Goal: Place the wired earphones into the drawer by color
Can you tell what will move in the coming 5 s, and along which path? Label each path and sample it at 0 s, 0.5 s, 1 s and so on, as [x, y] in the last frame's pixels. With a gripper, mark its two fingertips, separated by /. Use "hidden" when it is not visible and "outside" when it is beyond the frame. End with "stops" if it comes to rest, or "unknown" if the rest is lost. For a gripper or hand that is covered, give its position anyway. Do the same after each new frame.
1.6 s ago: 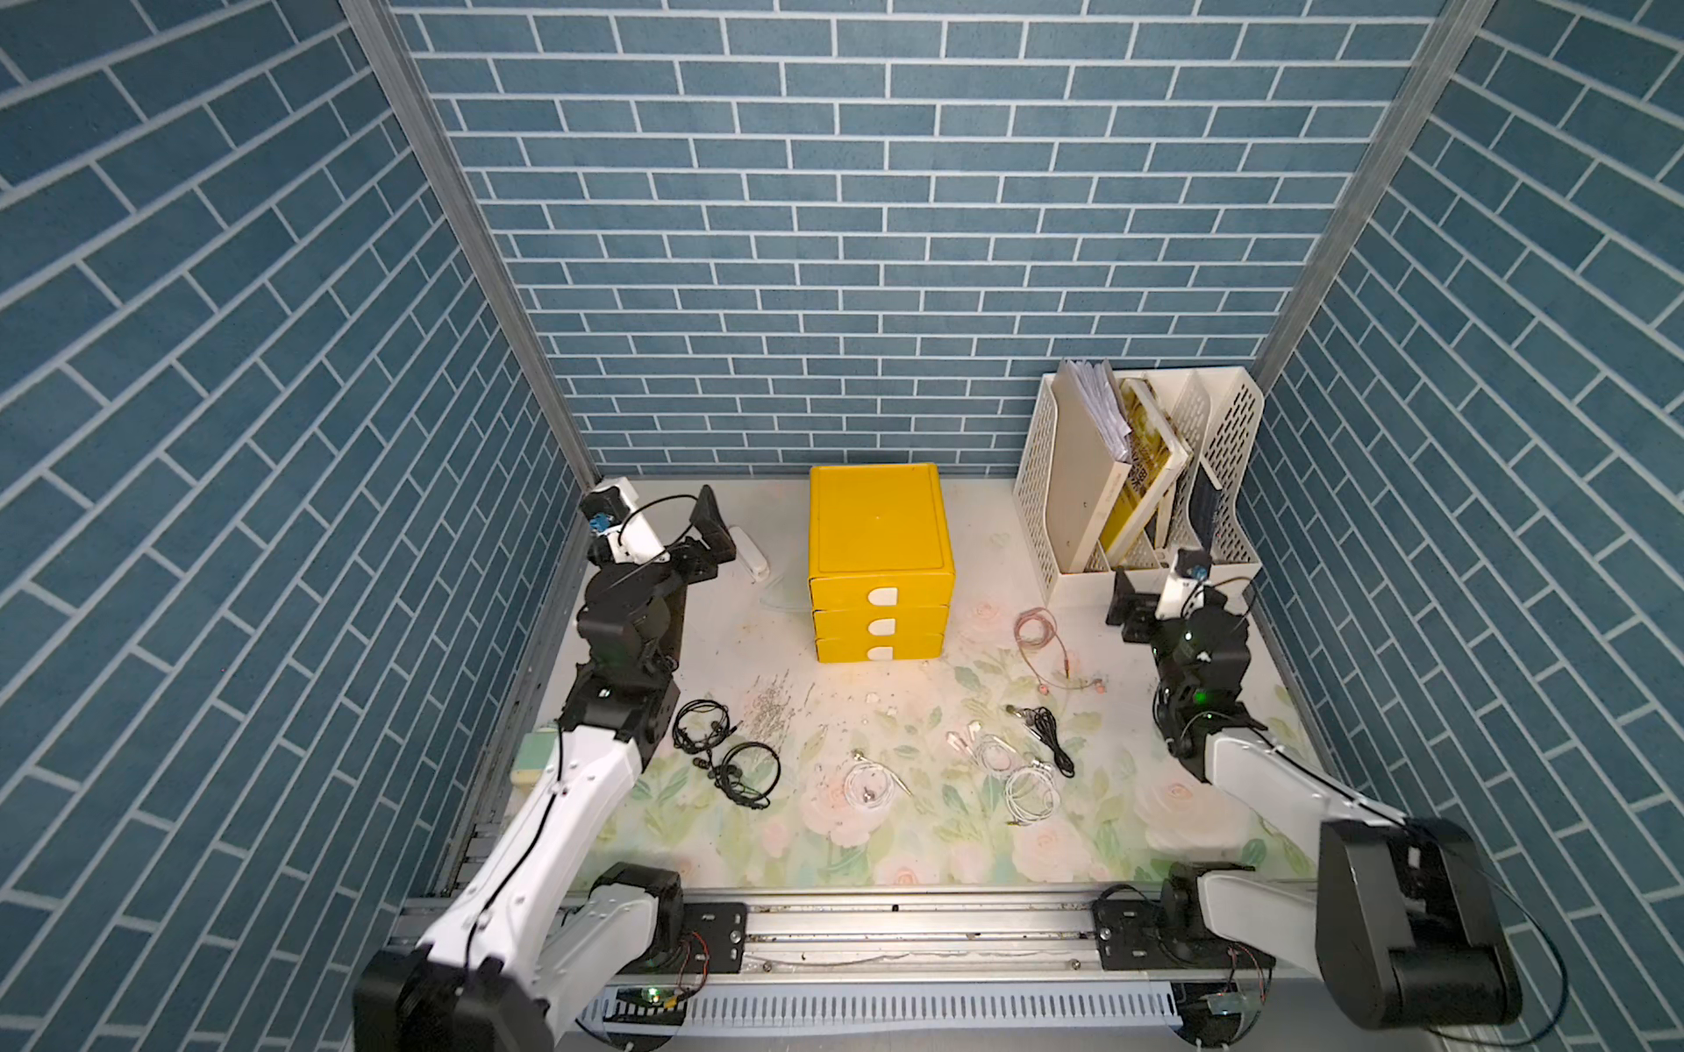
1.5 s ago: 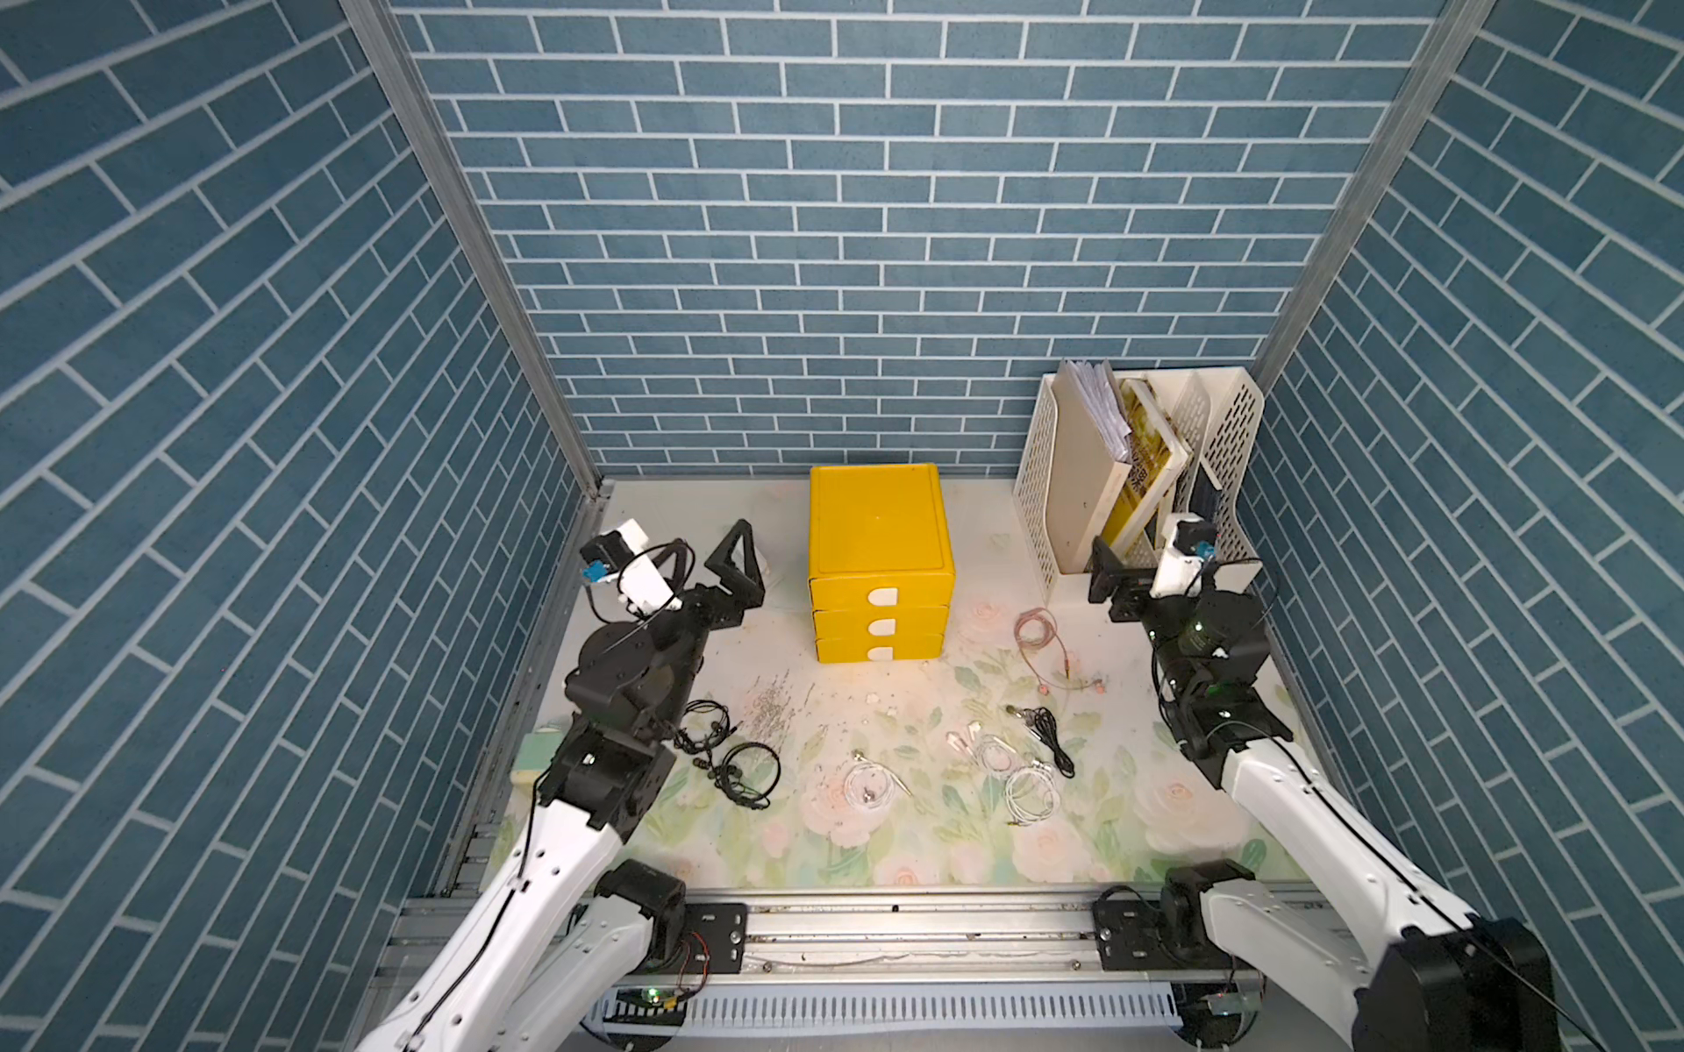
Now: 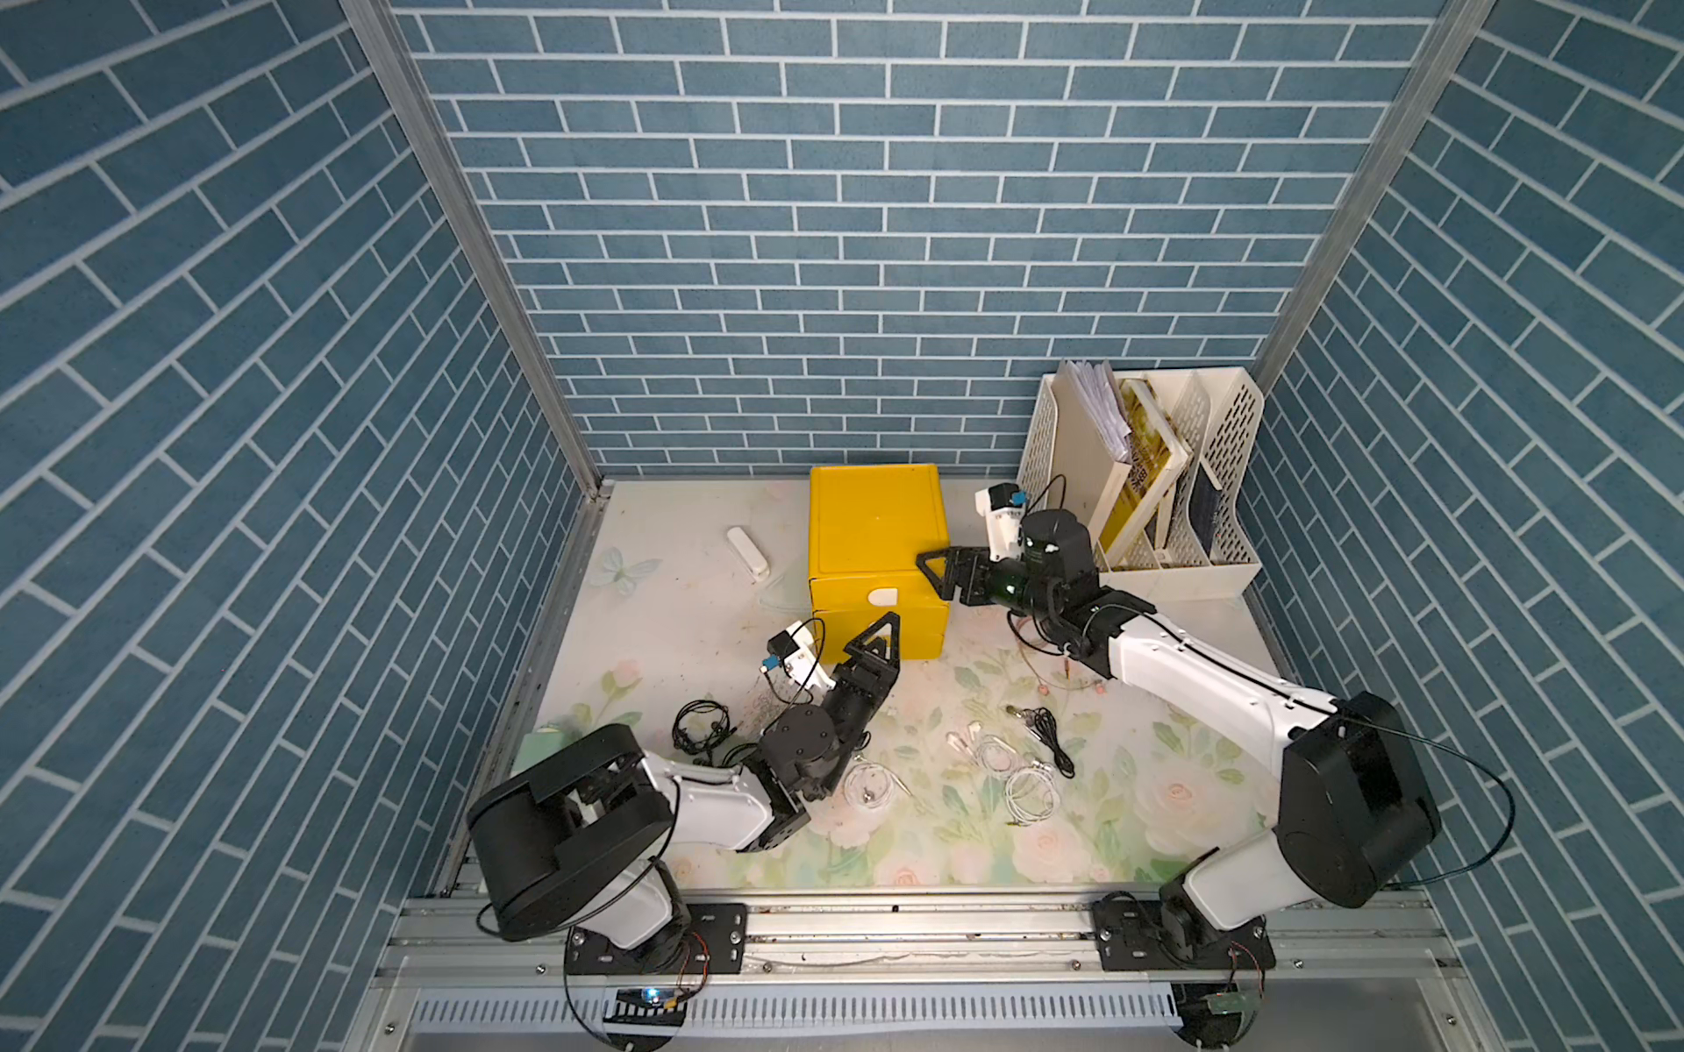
yellow top drawer: [881, 586] [881, 586] [881, 586] [881, 586] [881, 586] [881, 586] [883, 599] [886, 611] stops
robot's left gripper: [882, 639]/[895, 616] [890, 622]/[897, 596] [879, 611]/[887, 582] [893, 605]/[899, 585] [894, 600]/[899, 584] [891, 601]/[896, 587] [896, 627]/[902, 613] [904, 661]/[910, 648] [907, 674]/[913, 660] [893, 714]/[918, 681] [876, 729]/[917, 697]
robot's right gripper: [917, 560]/[956, 559] [918, 559]/[957, 559] [919, 559]/[958, 558] [919, 558]/[957, 558] [920, 558]/[957, 557] [919, 558]/[957, 558] [921, 557]/[959, 557] [919, 554]/[959, 554] [919, 554]/[960, 554] [919, 553]/[963, 553] [1037, 526]/[1086, 540]

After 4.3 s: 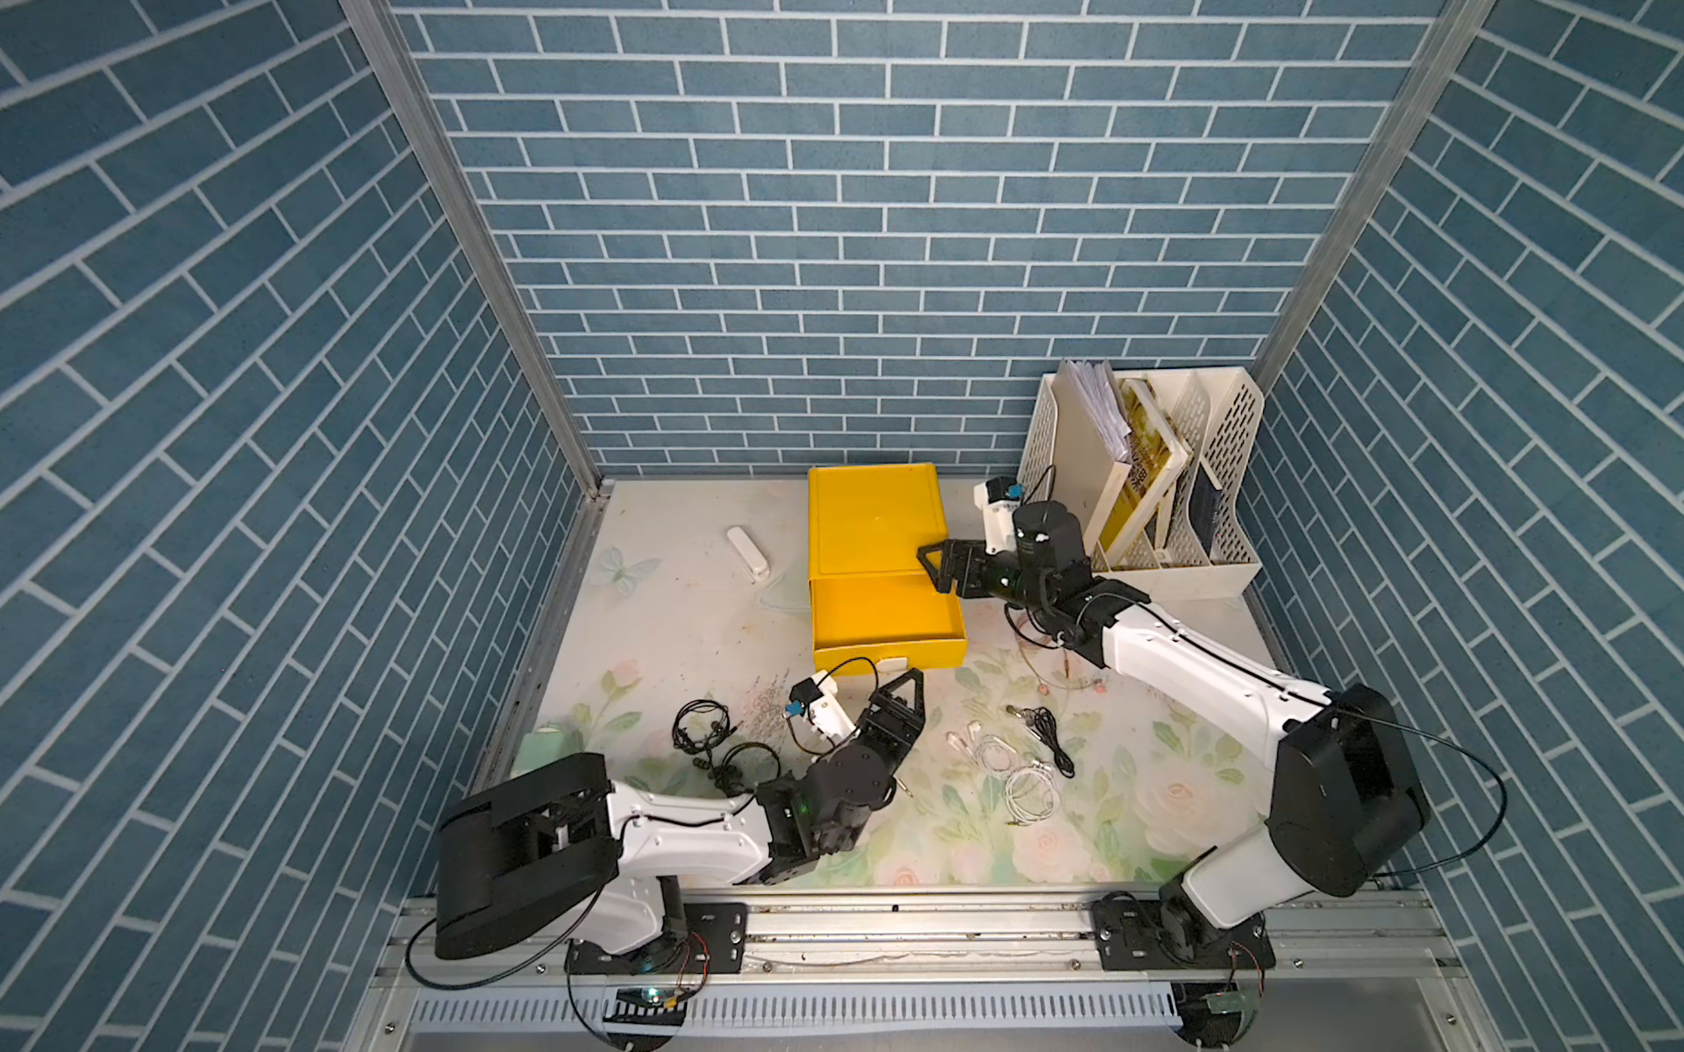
pink wired earphones: [1045, 644] [1045, 644] [1045, 644] [1045, 644] [1045, 644] [1045, 644] [1045, 644] [1044, 645] [1043, 645] [1045, 634] [1045, 594]
robot's left gripper: [902, 700]/[918, 672] [888, 729]/[922, 695] [837, 690]/[894, 674] [817, 681]/[881, 679] [802, 689]/[861, 684] [800, 692]/[858, 686] [795, 693]/[852, 685] [787, 695]/[844, 686] [783, 699]/[839, 688] [762, 680]/[817, 669] [808, 657]/[876, 658]
robot's right gripper: [919, 554]/[962, 553] [946, 547]/[993, 550] [1051, 580]/[1100, 591] [1044, 629]/[1082, 635] [1040, 639]/[1074, 644] [1032, 630]/[1066, 635] [1036, 630]/[1062, 634] [1040, 630]/[1053, 632] [1041, 631]/[1042, 631] [1048, 613]/[1048, 614] [1065, 571]/[1066, 571]

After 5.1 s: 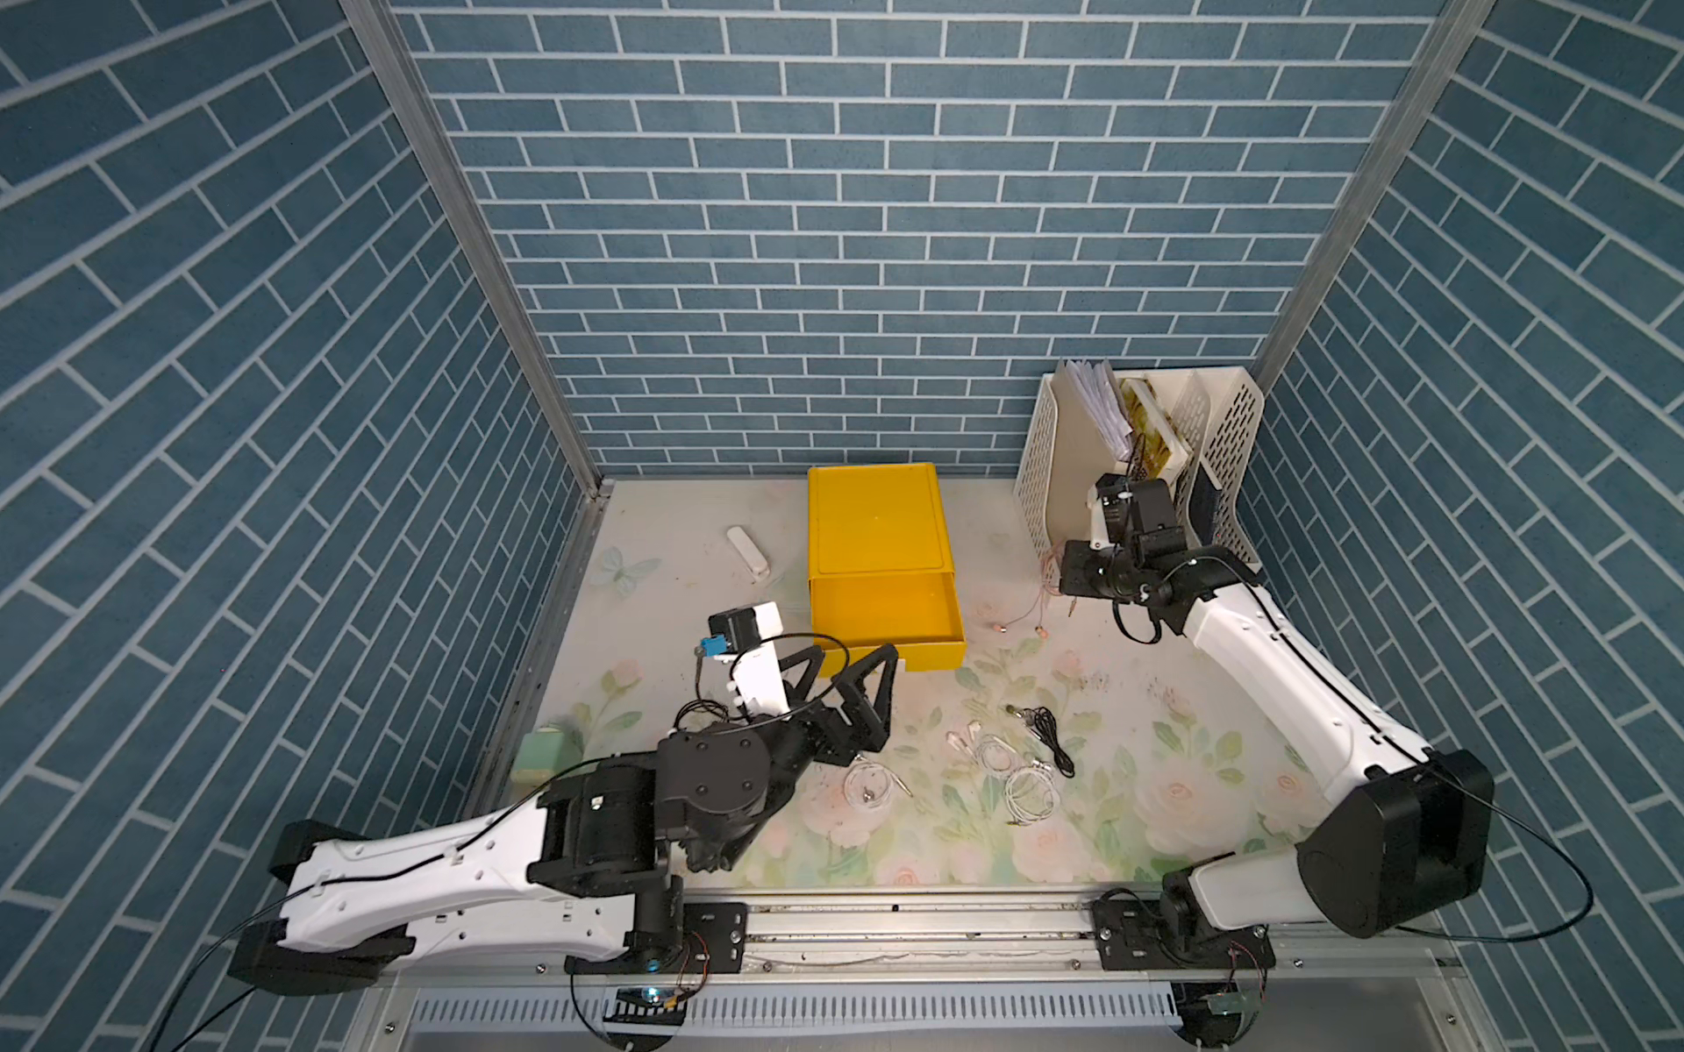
pink wired earphones: [1045, 586] [1066, 563] [1060, 568] [1054, 570] [1052, 577] [1052, 586] [1047, 581] [996, 555] [953, 524] [920, 530] [906, 551]
robot's left gripper: [826, 650]/[898, 652] [937, 597]/[1002, 591] [1011, 600]/[1063, 598] [1025, 590]/[1067, 587] [1037, 577]/[1058, 576] [1045, 577]/[1051, 577] [1040, 574]/[1044, 574] [975, 531]/[979, 530] [941, 501]/[946, 500] [909, 513]/[914, 513] [896, 534]/[902, 533]

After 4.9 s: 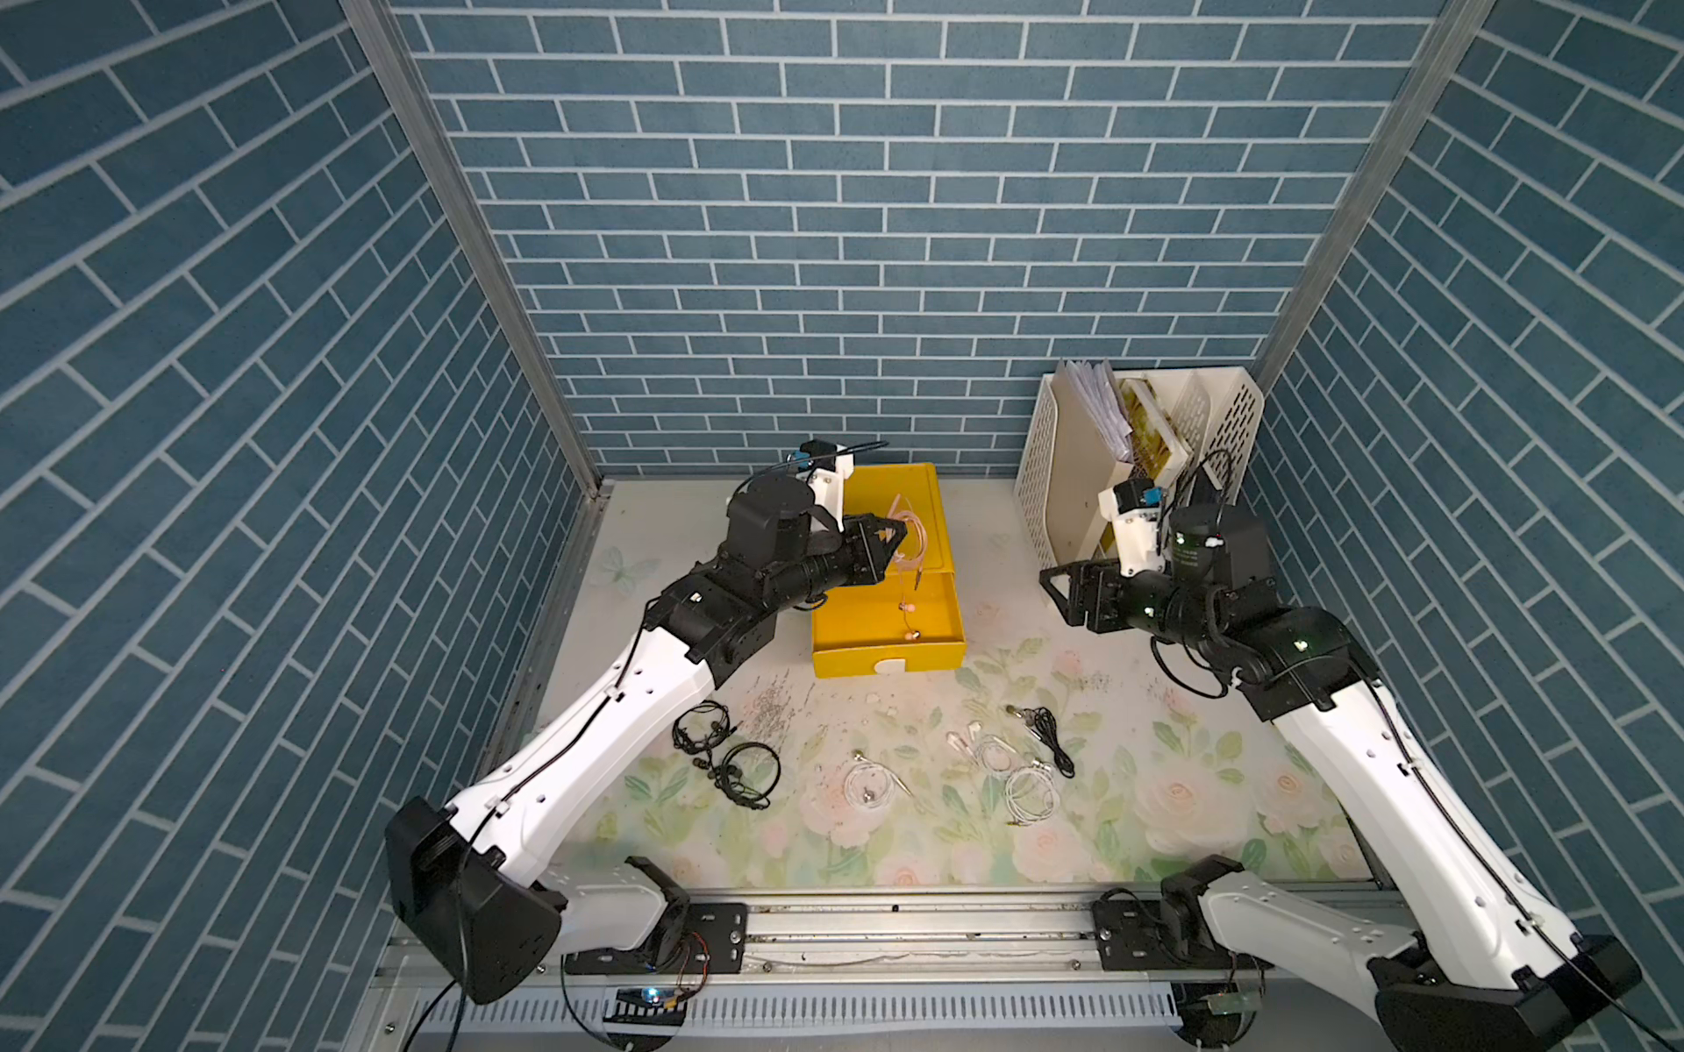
pink wired earphones: [908, 547] [897, 569] [889, 591] [880, 607] [864, 612] [853, 613] [852, 613] [852, 613] hidden hidden hidden
robot's left gripper: [899, 527]/[904, 526] [892, 553]/[897, 552] [884, 584]/[890, 584] [875, 594]/[887, 593] [858, 597]/[891, 591] [843, 574]/[895, 567] [848, 481]/[861, 480] [868, 421]/[877, 421] [870, 450]/[878, 451] stops
robot's right gripper: [1041, 576]/[1085, 571] [1039, 582]/[1082, 577] [1038, 590]/[1081, 585] [1037, 591]/[1079, 586] [1032, 587]/[1073, 582] [1000, 610]/[1032, 604] [950, 717]/[950, 716] [883, 745]/[884, 744] [899, 684]/[900, 684] [904, 637]/[904, 637] [902, 597]/[902, 597]

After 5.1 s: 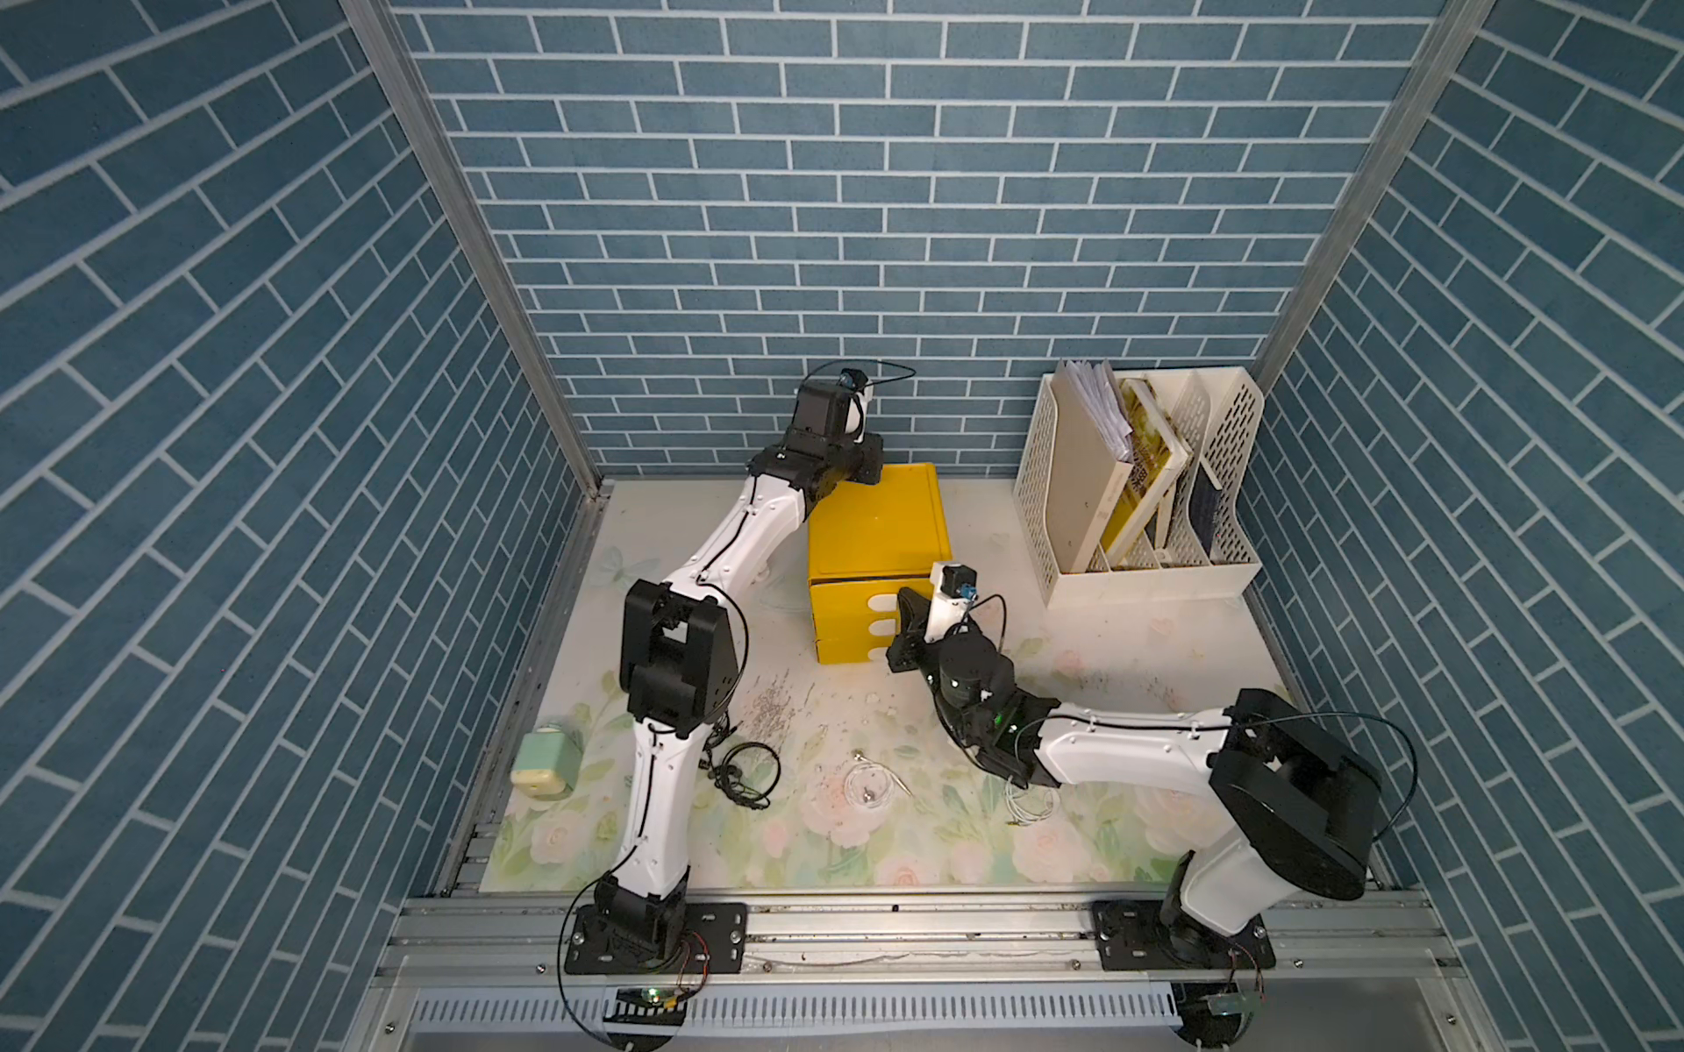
robot's right gripper: [902, 592]/[903, 592] [896, 586]/[897, 586] [907, 636]/[935, 642] [883, 644]/[893, 661] [880, 626]/[884, 646] [879, 618]/[880, 637] stops

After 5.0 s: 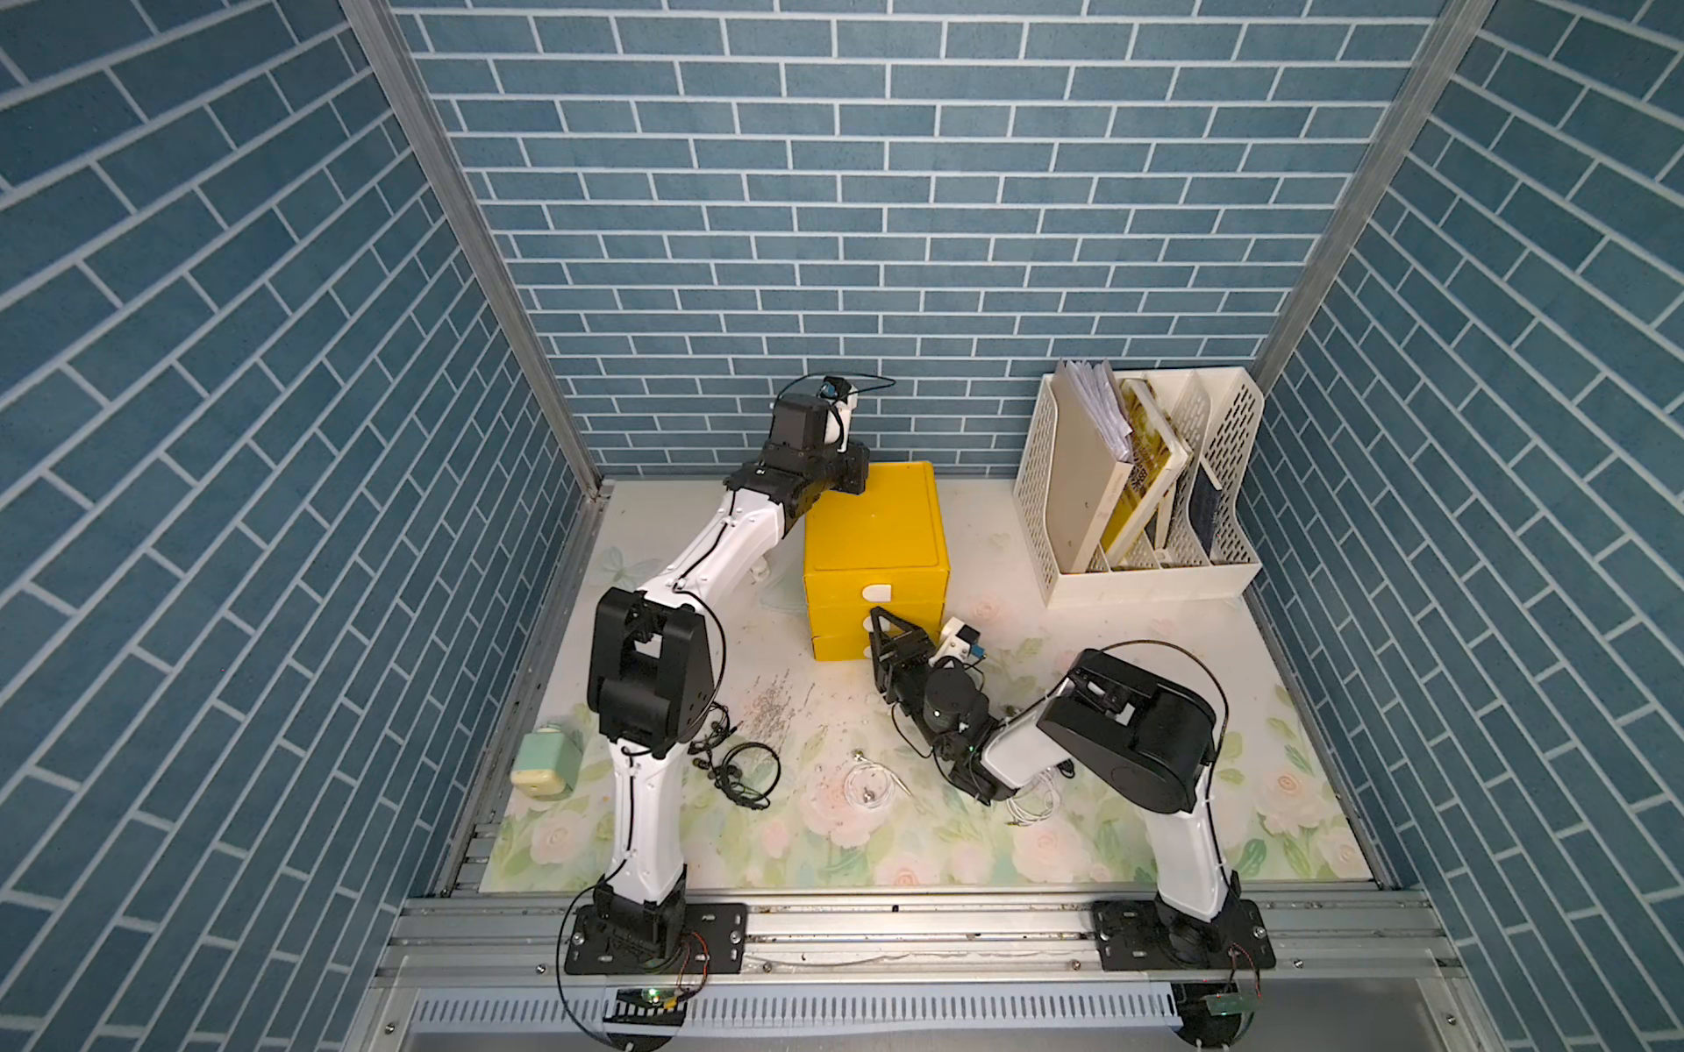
robot's right gripper: [877, 609]/[874, 630] [879, 609]/[877, 623] [882, 616]/[880, 629] [888, 642]/[888, 660] [896, 604]/[891, 629] [883, 606]/[880, 625] [882, 608]/[879, 623] [884, 616]/[881, 630] [886, 649]/[884, 663] [888, 679]/[887, 694] [886, 683]/[885, 702]

